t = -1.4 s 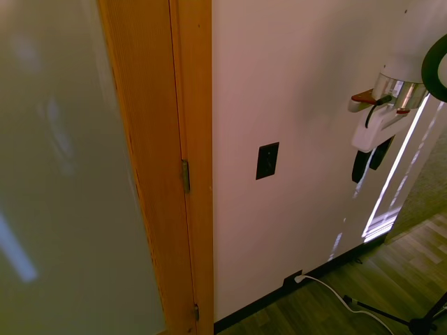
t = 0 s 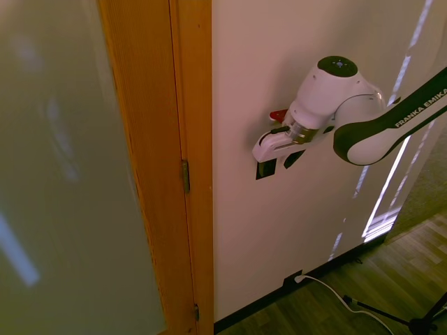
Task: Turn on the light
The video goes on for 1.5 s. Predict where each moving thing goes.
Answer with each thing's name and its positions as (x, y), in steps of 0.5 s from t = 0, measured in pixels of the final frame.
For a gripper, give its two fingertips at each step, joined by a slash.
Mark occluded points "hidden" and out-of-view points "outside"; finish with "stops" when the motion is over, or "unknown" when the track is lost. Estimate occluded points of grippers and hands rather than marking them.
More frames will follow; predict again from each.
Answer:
robot gripper: (262, 175)/(286, 167) (260, 176)/(281, 168) (264, 173)/(275, 168) (266, 171)/(271, 169)

